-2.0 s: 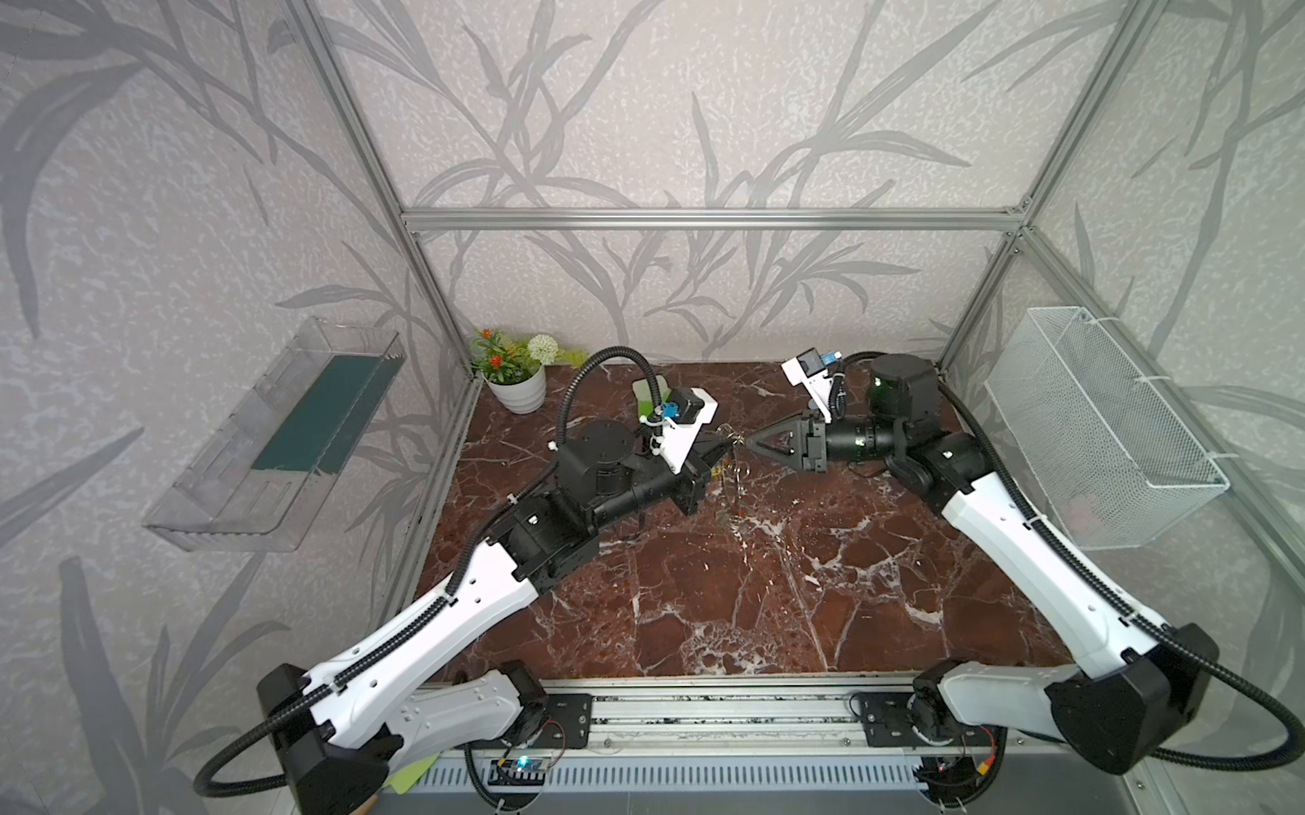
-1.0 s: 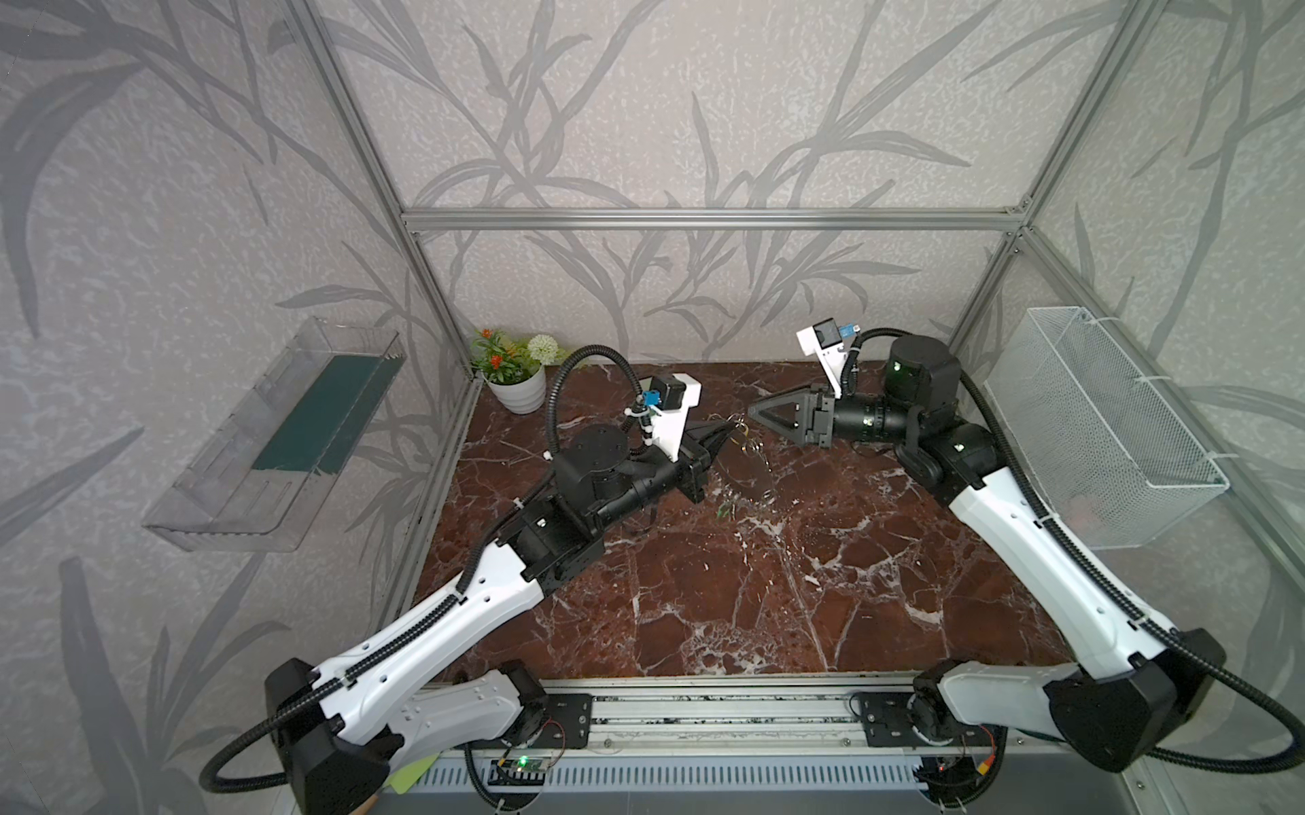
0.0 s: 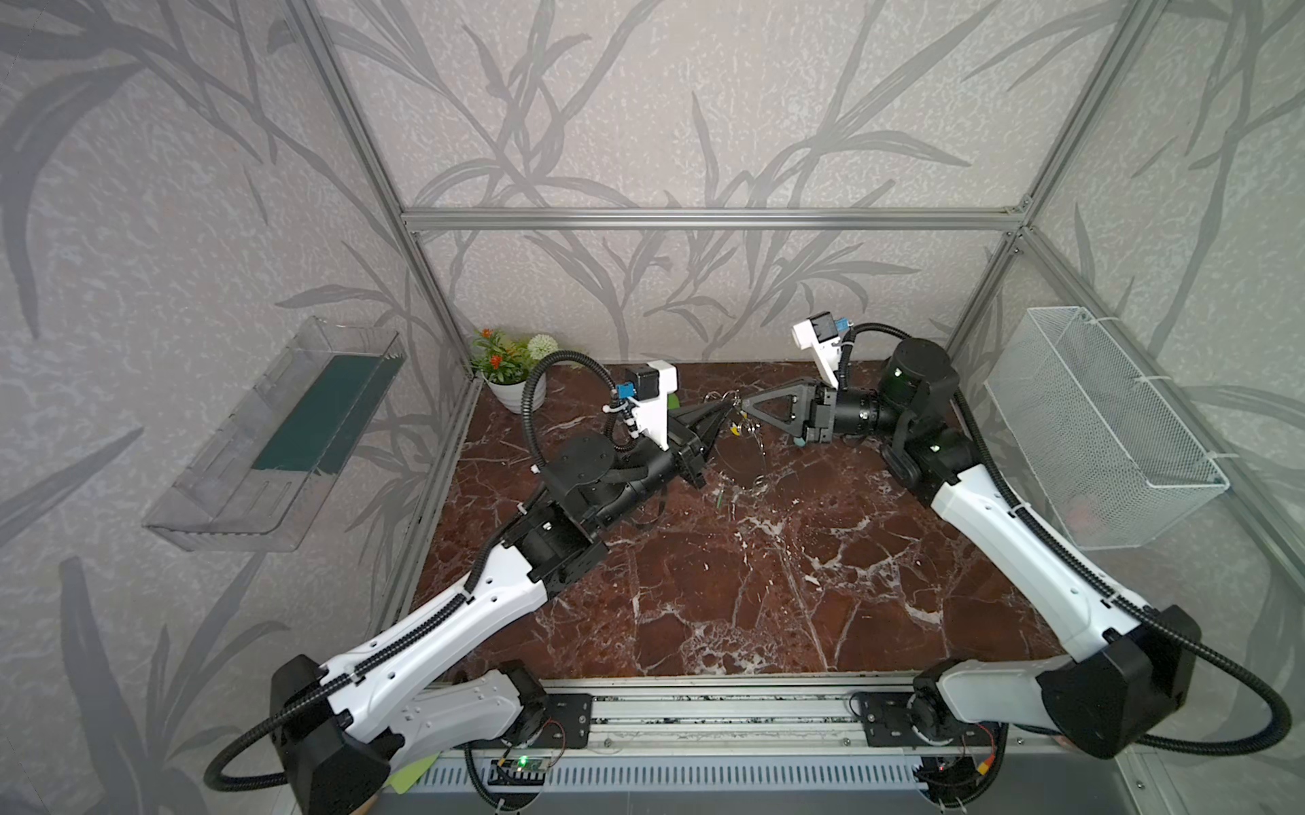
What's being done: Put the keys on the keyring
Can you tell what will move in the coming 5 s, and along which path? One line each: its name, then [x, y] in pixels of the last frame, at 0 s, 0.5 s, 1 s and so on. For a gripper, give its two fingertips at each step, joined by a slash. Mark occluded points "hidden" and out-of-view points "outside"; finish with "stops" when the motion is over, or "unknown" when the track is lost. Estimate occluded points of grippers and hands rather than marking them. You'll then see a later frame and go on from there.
left gripper: [730, 399]/[732, 403] [732, 393]/[734, 397] [736, 385]/[738, 389] [740, 381]/[742, 385] [746, 378]/[748, 382] [750, 381]/[752, 385] [754, 389]/[756, 393] [754, 391]/[757, 395] [753, 393]/[755, 397] [745, 410]/[747, 414] [742, 410]/[744, 414]
right gripper: [742, 401]/[742, 405] [746, 401]/[746, 407] [746, 399]/[746, 405] [746, 396]/[746, 405] [772, 388]/[772, 395] [779, 385]/[779, 392] [763, 385]/[764, 393] [755, 389]/[757, 397] [753, 393]/[755, 399] [747, 410]/[747, 416] [744, 410]/[744, 416]

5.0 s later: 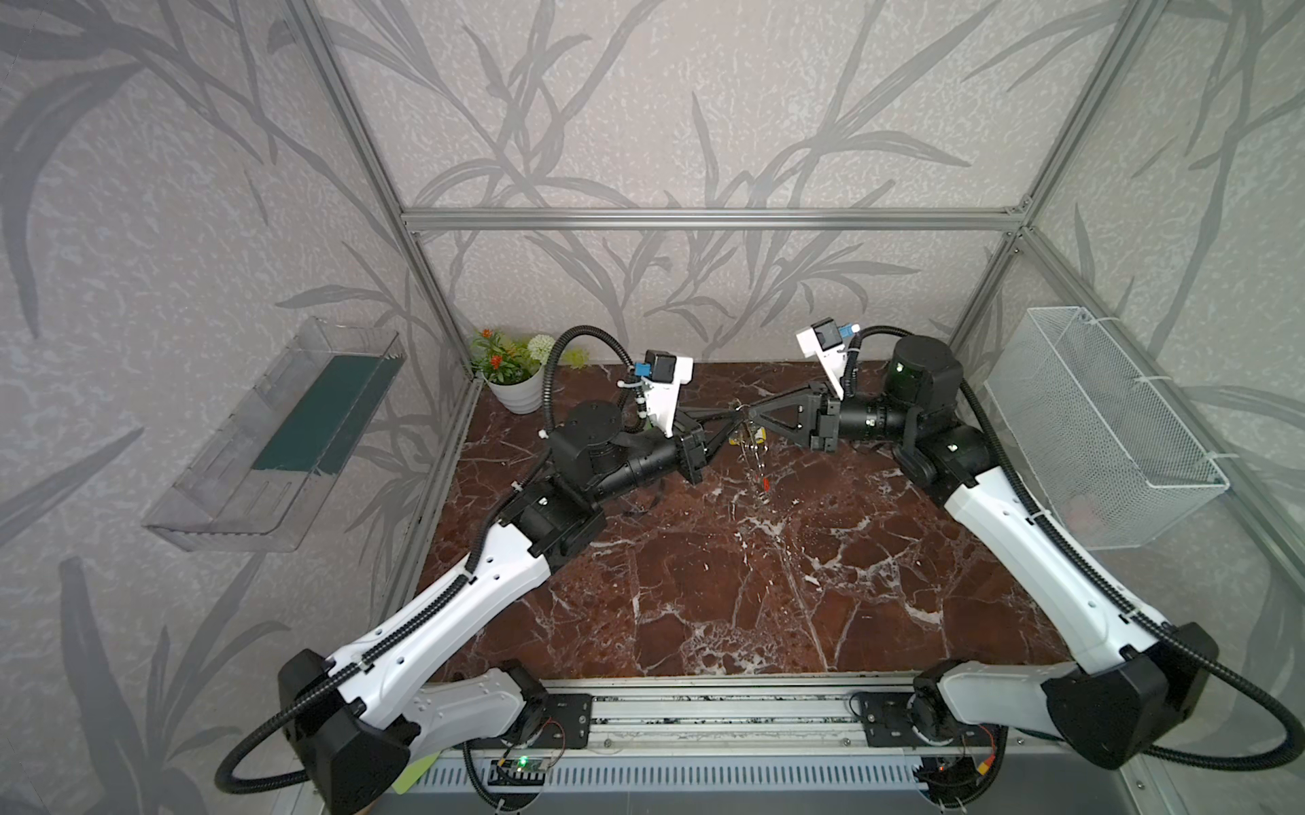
metal keyring with tagged keys: [752, 456] [741, 445] [731, 431] [738, 428] [729, 428] [730, 425] [766, 429] [770, 432] [757, 433] [742, 437] [738, 463]
left gripper: [742, 410]/[744, 414] [738, 396]/[740, 400] [740, 380]/[742, 384] [744, 375]/[746, 379] [752, 372]/[754, 376] [756, 371]/[758, 375] [762, 375]/[764, 379] [761, 376]/[763, 381] [758, 378]/[760, 382] [737, 389]/[739, 395] [727, 414]/[727, 422]
right gripper: [744, 410]/[744, 416] [744, 398]/[744, 404] [744, 395]/[744, 403] [746, 395]/[746, 403] [746, 399]/[746, 408] [743, 403]/[743, 412] [761, 405]/[761, 414] [766, 386]/[766, 395] [762, 381]/[762, 389] [751, 385]/[751, 392] [740, 409]/[740, 414]

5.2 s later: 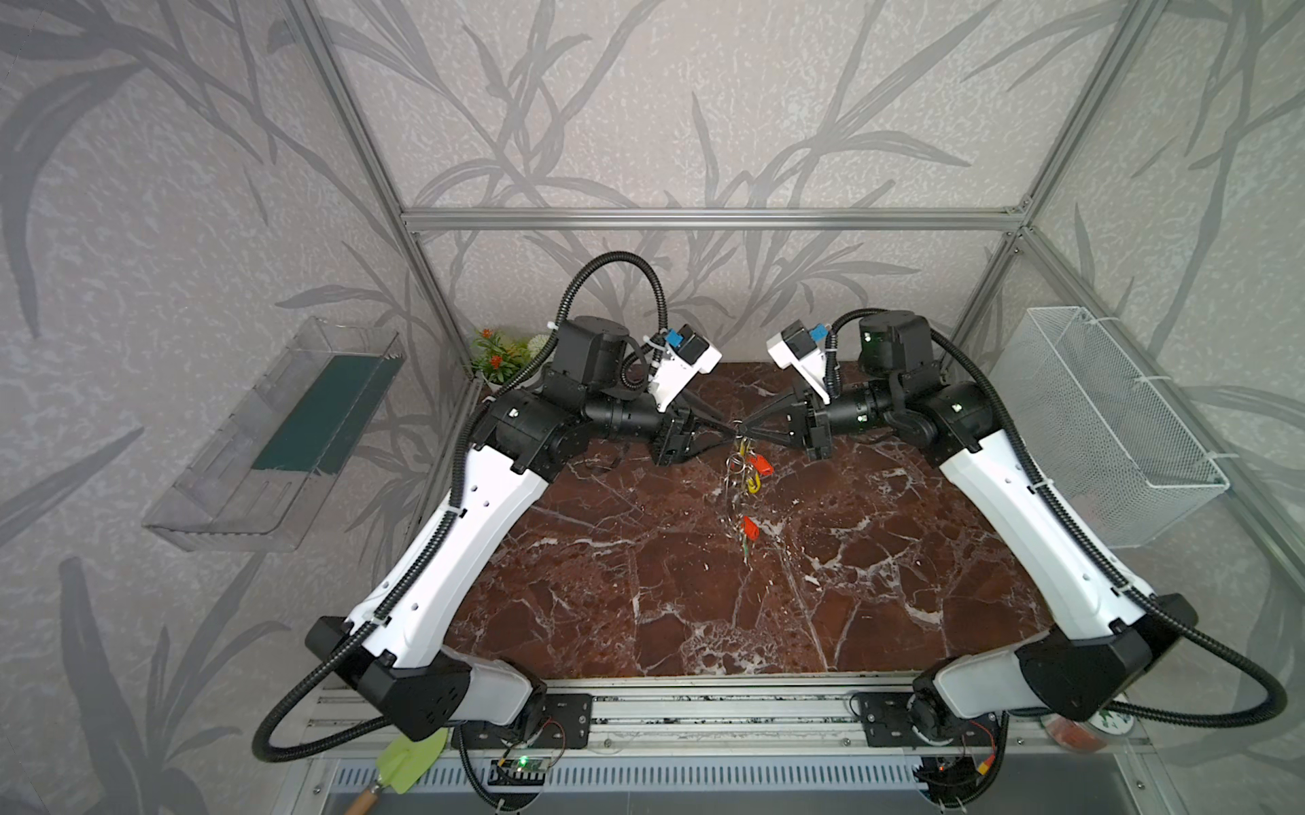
metal keyring with tagged keys: [740, 483] [734, 479] [726, 479] [740, 477] [735, 463] [731, 450] [723, 444] [726, 443] [740, 443] stops
left gripper: [734, 428]/[732, 436] [734, 430]/[732, 436] [738, 430]/[736, 436] [732, 428]/[732, 434] [730, 415]/[731, 421] [729, 403]/[730, 407] [730, 394]/[732, 398] [736, 391]/[738, 395] [745, 394]/[747, 398] stops
right gripper: [736, 426]/[736, 430] [736, 428]/[736, 432] [736, 428]/[736, 432] [732, 426]/[732, 430] [733, 421]/[733, 426] [734, 416]/[734, 422] [737, 414]/[737, 422] [743, 410]/[743, 423] [763, 390]/[765, 403] [775, 376]/[777, 384] [750, 391]/[751, 397]

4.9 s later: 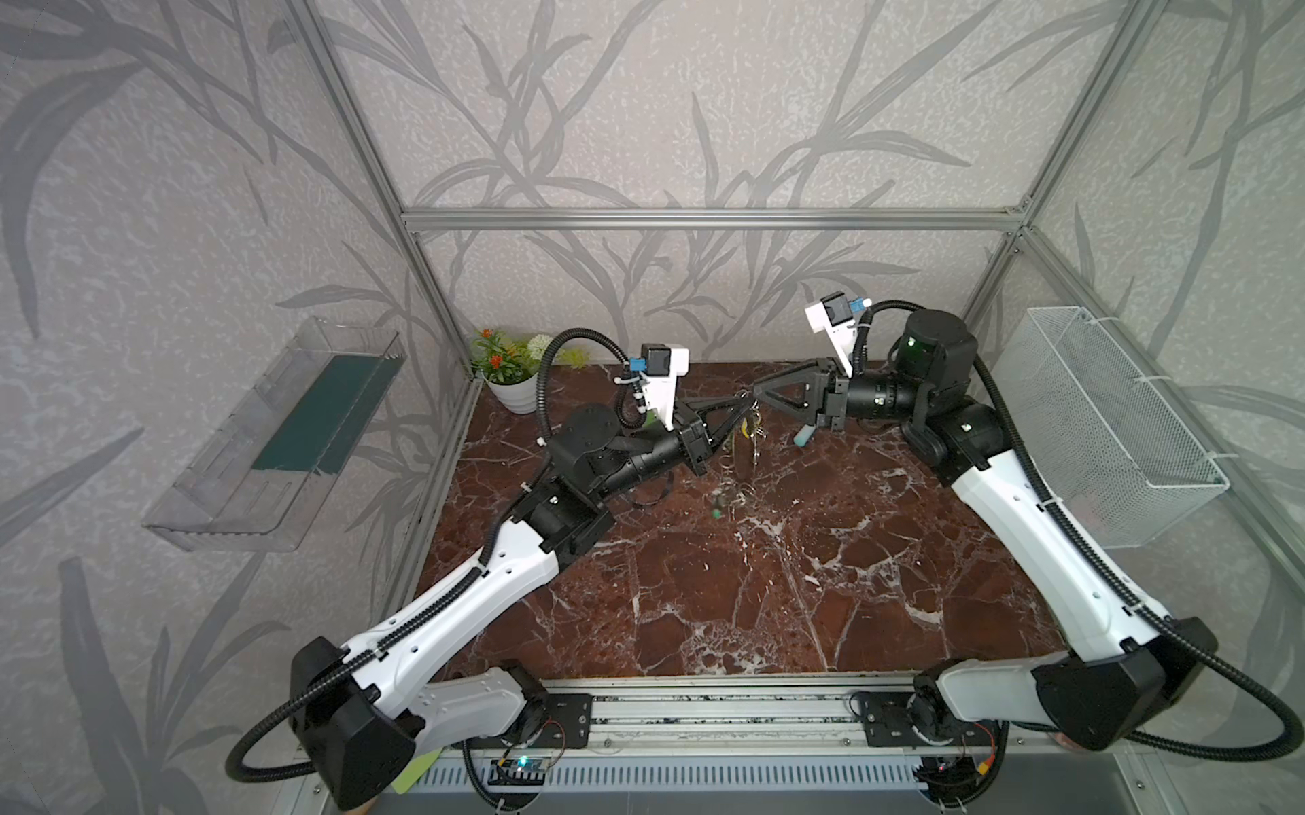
metal keyring with tagged keys: [740, 446] [739, 445] [743, 453] [744, 469] [744, 487] [737, 492] [733, 490] [734, 487] [740, 492] [739, 483] [733, 474]
left gripper: [750, 395]/[752, 399] [750, 394]/[752, 398] [739, 402]/[740, 408] [728, 418]/[728, 426] [734, 436]/[734, 446] [749, 438]/[748, 448] [749, 440]/[747, 448] [744, 439]/[743, 445] [745, 443]/[745, 447] [740, 432]/[740, 436] [737, 422]/[737, 426]
right gripper: [750, 385]/[752, 391] [750, 396]/[750, 402] [747, 404]/[747, 409] [744, 419]/[744, 423] [744, 436]/[744, 440] [744, 436]/[744, 440] [744, 436]/[744, 440] [744, 436]/[744, 440] [751, 423]/[751, 430] stops

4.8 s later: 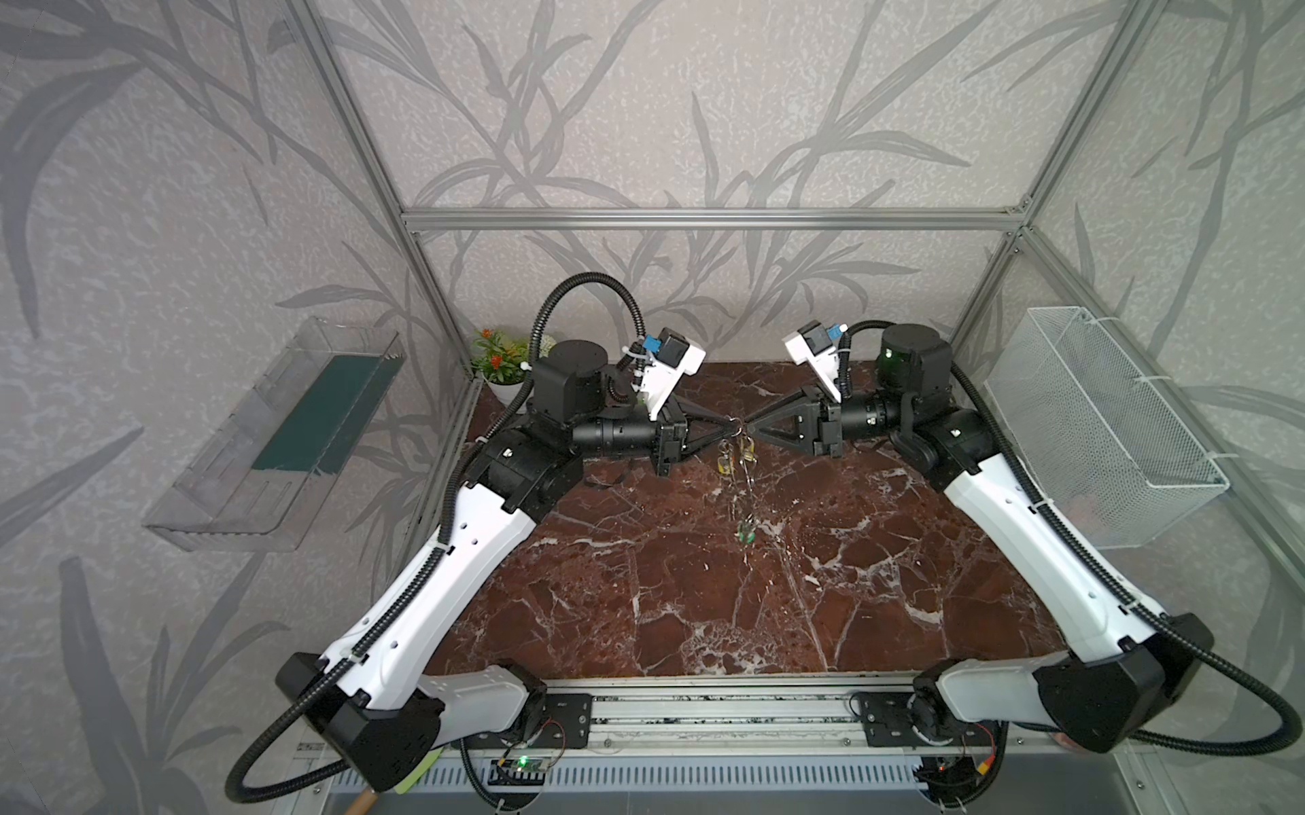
metal keyring with tagged keys: [738, 475] [726, 473] [726, 460] [719, 444] [732, 437] [730, 436] [728, 437] [727, 440] [724, 443] [738, 451] [736, 457]
left gripper: [736, 422]/[736, 426] [738, 422]/[738, 426] [740, 407]/[740, 411] [742, 388]/[744, 392] [742, 380]/[744, 384] [742, 380]/[744, 384] [742, 382]/[744, 386] [739, 384]/[742, 388] [735, 385]/[737, 391] [736, 396]/[736, 404] [734, 406]/[734, 412]
right gripper: [742, 420]/[744, 428] [742, 424]/[742, 430] [744, 413]/[744, 419] [742, 405]/[742, 411] [749, 407]/[749, 411] [748, 394]/[750, 409] [743, 387]/[745, 405] [737, 392]/[739, 405] [733, 400]/[733, 407] [730, 410]/[730, 416] [733, 412]/[733, 418]

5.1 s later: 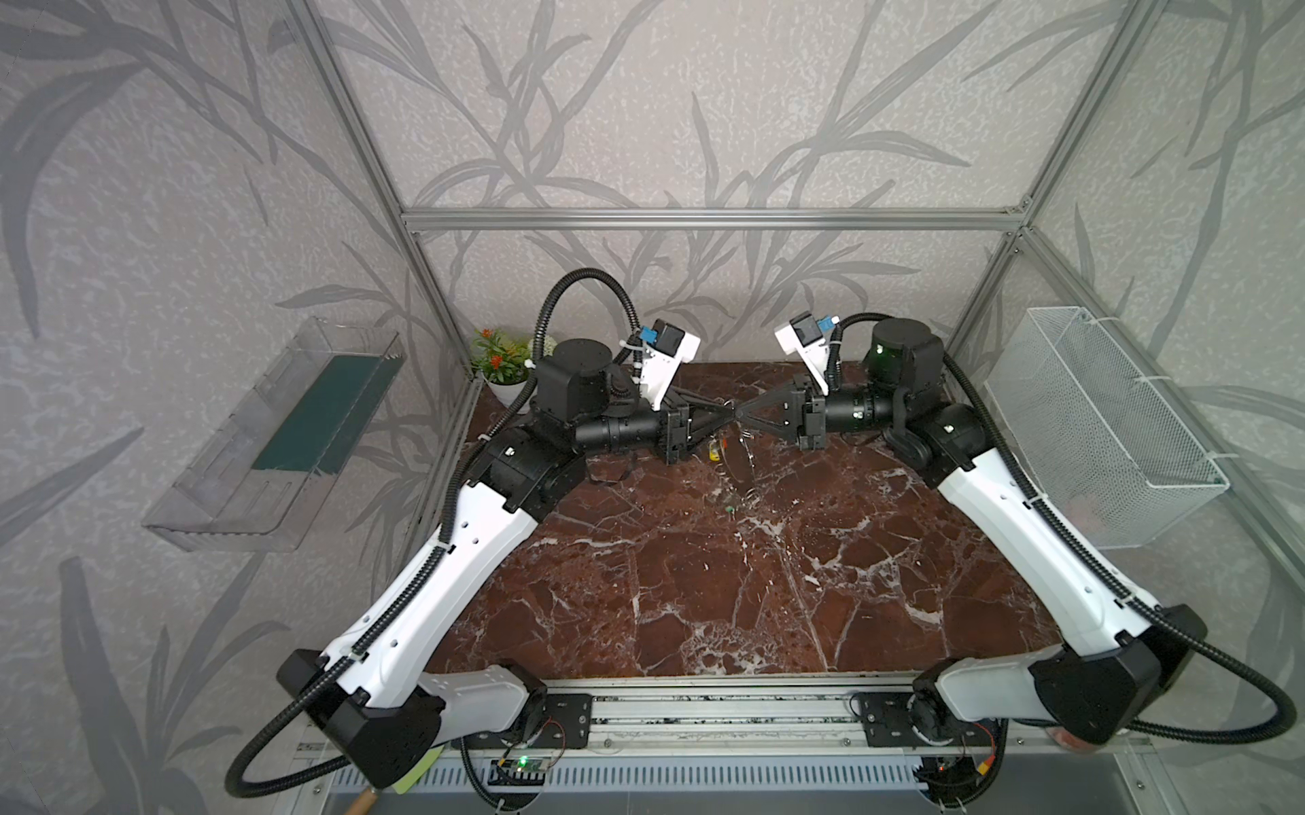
metal keyring with tagged keys: [734, 458] [734, 463] [736, 469] [726, 464] [720, 444] [719, 435] [718, 426] [720, 424] [723, 423] [726, 422] [736, 440]
left gripper: [734, 407]/[734, 414] [736, 413]/[736, 418] [735, 417]/[735, 421] [730, 412]/[731, 416] [724, 397]/[726, 401] [724, 387]/[726, 391] [724, 377]/[726, 381] [732, 375]/[734, 379] [740, 373]/[742, 377] [748, 371]/[750, 375] [750, 389]/[752, 393]
right gripper: [734, 412]/[734, 418] [737, 414]/[737, 421] [736, 421]/[736, 426] [735, 418]/[735, 425] [738, 409]/[740, 423] [738, 406]/[740, 420] [738, 403]/[740, 418] [755, 397]/[757, 411] [772, 391]/[774, 404] [789, 385]/[791, 397] [748, 387]/[748, 395]

